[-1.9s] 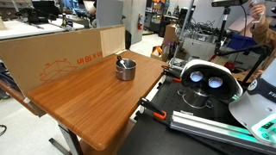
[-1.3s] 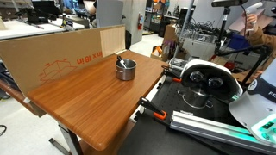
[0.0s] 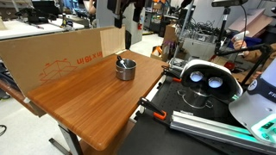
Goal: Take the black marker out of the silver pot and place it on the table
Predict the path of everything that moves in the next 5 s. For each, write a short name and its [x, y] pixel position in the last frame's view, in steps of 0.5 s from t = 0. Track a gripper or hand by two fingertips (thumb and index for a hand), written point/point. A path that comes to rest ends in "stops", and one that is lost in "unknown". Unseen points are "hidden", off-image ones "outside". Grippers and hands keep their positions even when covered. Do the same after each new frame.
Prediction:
black and white marker: [124, 65] [124, 65] [124, 65] [124, 65] [124, 65] [124, 65] [125, 66] [125, 64] [122, 55] [126, 42] [137, 37]
human hand: [238, 40]/[232, 40] [239, 50]/[232, 52] [240, 55]/[233, 57] [238, 60]/[231, 62] [238, 62]/[230, 64] [237, 62]/[229, 64] [237, 61]/[229, 63] [236, 59]/[228, 61] [231, 49]/[224, 51] [229, 47]/[222, 50] [230, 53]/[224, 56]
gripper: [135, 21]/[119, 27] [133, 32]/[119, 38] [131, 45]/[118, 52] [129, 49]/[116, 56] [129, 53]/[117, 61] [128, 55]/[118, 62] [124, 58]/[121, 60] [124, 58]/[121, 60] [119, 48]/[116, 49] [123, 28]/[120, 29] [134, 23]/[131, 25]

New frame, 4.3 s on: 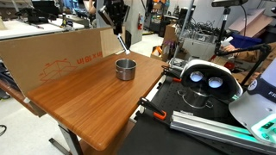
black and white marker: [123, 43] [133, 38] [140, 38] [141, 45] [141, 51] [139, 57] [137, 59] [134, 62] [133, 63] [131, 64] [130, 64]
human hand: [228, 45]/[221, 48] [230, 51]/[223, 54] [230, 57]/[224, 59] [229, 61]/[224, 64] [229, 66]/[224, 68] [233, 70]/[227, 72] [234, 72]/[229, 73] [235, 73]/[230, 74] [235, 72]/[229, 73] [234, 66]/[227, 67] [232, 59]/[225, 61]
gripper: [120, 33]/[117, 34] [130, 23]/[127, 24] [138, 31]/[135, 32] [138, 38]/[136, 39] [137, 44]/[135, 45] [136, 50]/[134, 52] [134, 53]/[132, 55] [133, 54]/[130, 55] [134, 51]/[125, 56] [134, 49]/[123, 55] [129, 43]/[118, 48]

